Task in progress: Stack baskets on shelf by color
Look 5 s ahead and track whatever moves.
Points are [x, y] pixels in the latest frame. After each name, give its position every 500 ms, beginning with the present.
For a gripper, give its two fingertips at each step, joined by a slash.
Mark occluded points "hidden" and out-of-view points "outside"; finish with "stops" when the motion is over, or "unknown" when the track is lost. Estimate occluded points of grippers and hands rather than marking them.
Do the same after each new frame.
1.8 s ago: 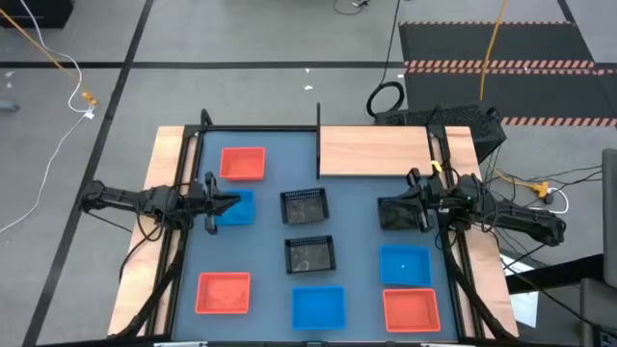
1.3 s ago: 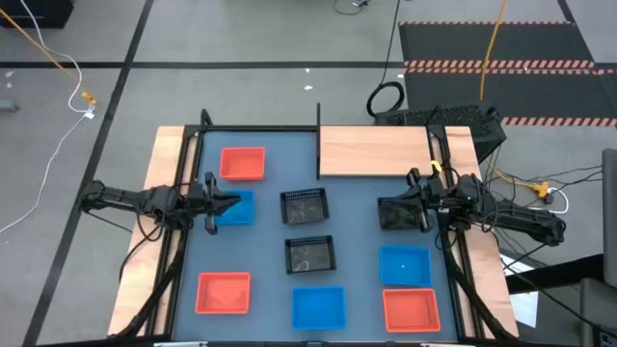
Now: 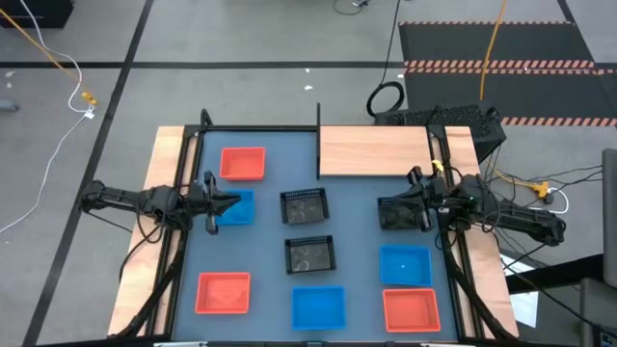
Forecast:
robot's left gripper: [240, 197]/[241, 200] [240, 197]/[240, 199] [235, 191]/[236, 193] [228, 167]/[230, 169] [229, 157]/[230, 159] [244, 173]/[245, 175] [251, 193]/[251, 195] [253, 196]/[253, 199] [271, 196]/[272, 201] [285, 197]/[286, 206] [286, 194]/[287, 202]
robot's right gripper: [392, 200]/[392, 200] [392, 182]/[392, 182] [387, 169]/[387, 169] [380, 167]/[380, 167] [376, 174]/[376, 174] [372, 176]/[372, 176] [351, 202]/[352, 195] [375, 206]/[375, 198] [372, 211]/[369, 204] [354, 207]/[354, 199] [366, 208]/[361, 203]

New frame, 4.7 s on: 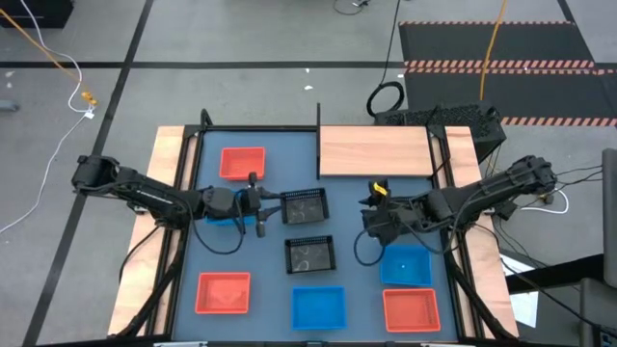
black plastic basket: [402, 213] [402, 213] [402, 213] [402, 213] [402, 213] [402, 213] [400, 213] [394, 212] [385, 204] [385, 192] [397, 174]
robot's right gripper: [360, 210]/[359, 202] [366, 208]/[360, 203] [368, 202]/[363, 198] [380, 205]/[376, 200] [389, 217]/[383, 212] [418, 208]/[409, 202] [426, 209]/[418, 204] [417, 214]/[409, 209] [404, 223]/[403, 222] [394, 201]/[394, 201] [410, 158]/[410, 157]

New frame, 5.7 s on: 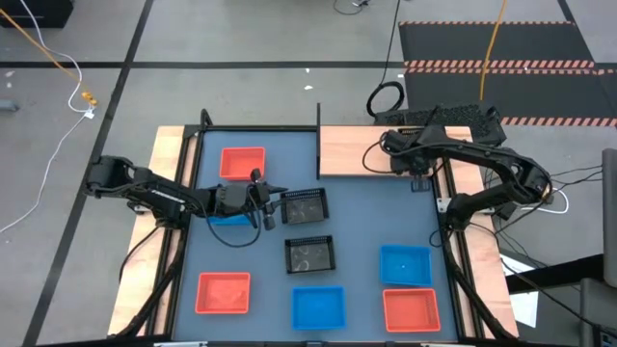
blue plastic basket: [405, 265] [405, 265] [405, 265] [405, 265] [405, 265] [406, 264] [397, 261] [383, 256] [349, 243] [335, 183] [369, 126]
robot's left gripper: [288, 190]/[290, 198] [288, 189]/[290, 196] [287, 186]/[290, 193] [290, 181]/[292, 189] [294, 179]/[296, 187] stops
robot's right gripper: [417, 166]/[417, 166] [416, 166]/[416, 162] [410, 165]/[413, 155] [375, 215]/[376, 209] [382, 266]/[386, 262] [375, 257]/[384, 251] [374, 262]/[383, 258] [371, 260]/[372, 260] [342, 251]/[342, 251] [339, 205]/[339, 205] [363, 150]/[363, 150]

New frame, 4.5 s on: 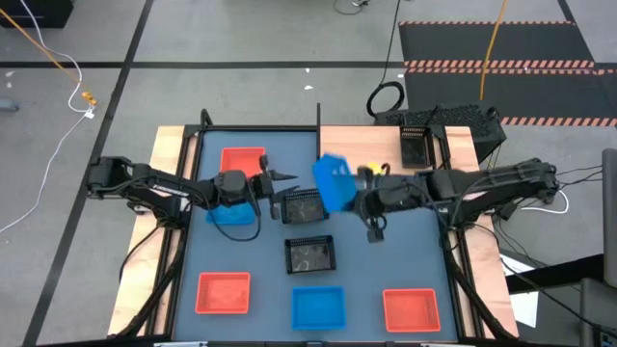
blue plastic basket: [335, 183] [369, 126] [374, 134] [379, 142] [383, 148] stops
robot's left gripper: [297, 178]/[299, 186] [297, 178]/[299, 186] [296, 179]/[298, 188] [296, 179]/[298, 187] [296, 179]/[298, 187] [297, 179]/[298, 187] [296, 174]/[298, 182] [295, 166]/[298, 174] [296, 166]/[298, 174] [297, 185]/[299, 193] [299, 195]/[300, 204]
robot's right gripper: [339, 205]/[339, 205] [363, 150]/[363, 150] [373, 163]/[373, 163] [374, 167]/[374, 167] [376, 163]/[376, 161] [371, 165]/[371, 159] [354, 207]/[354, 201] [336, 280]/[334, 274] [339, 252]/[340, 247] [326, 278]/[327, 273] [356, 311]/[360, 306]

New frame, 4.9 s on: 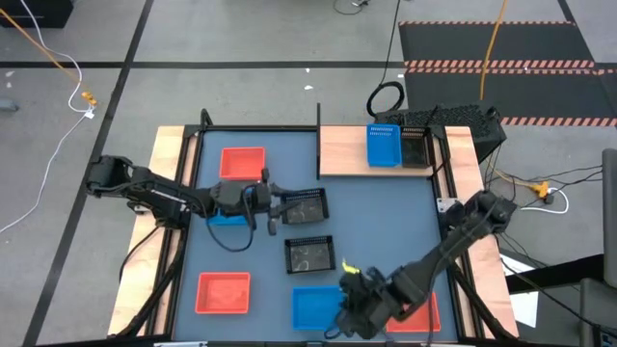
red plastic basket: [411, 309] [411, 309] [411, 309] [395, 276] [367, 220] [348, 181] [345, 167] [341, 152] [338, 144] stops
robot's left gripper: [299, 194]/[300, 202] [299, 194]/[300, 203] [299, 201]/[300, 210] [295, 207]/[296, 215] [290, 216]/[292, 223] [289, 216]/[291, 224] [288, 190]/[291, 197] [288, 176]/[291, 183] [286, 180]/[289, 187] [281, 200]/[282, 209] [282, 236]/[282, 245]
robot's right gripper: [341, 307]/[345, 302] [382, 309]/[388, 304] [377, 313]/[390, 304] [386, 303]/[386, 303] [369, 268]/[369, 268] [344, 171]/[344, 171] [333, 158]/[333, 158] [334, 160]/[334, 160] [333, 163]/[333, 158] [339, 192]/[338, 183] [352, 285]/[346, 279]

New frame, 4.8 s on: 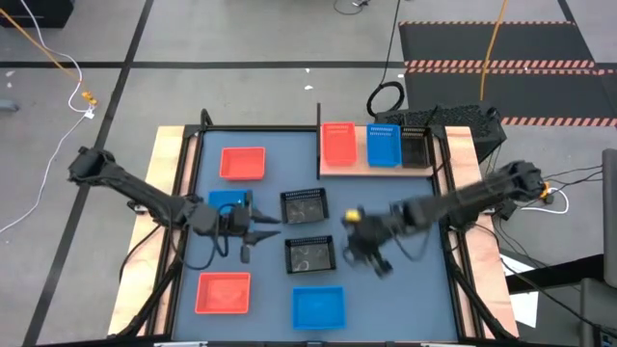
blue plastic basket: [318, 307] [318, 307] [317, 304] [315, 296] [331, 225] [365, 134] [379, 135] [383, 139] [380, 144] stops
robot's left gripper: [281, 223]/[281, 232] [286, 235]/[286, 244] [285, 237]/[284, 247] [286, 234]/[285, 244] [286, 233]/[286, 242] [286, 228]/[287, 237] [286, 228]/[287, 237] [286, 227]/[287, 236] [287, 224]/[288, 233] [287, 221]/[288, 230] [287, 219]/[288, 228]
robot's right gripper: [347, 263]/[342, 256] [349, 288]/[343, 285] [340, 298]/[334, 297] [344, 297]/[344, 297] [341, 222]/[341, 221] [390, 138]/[390, 138] [396, 150]/[396, 150] [393, 156]/[393, 156] [390, 161]/[390, 160] [386, 161]/[387, 153] [394, 159]/[394, 151]

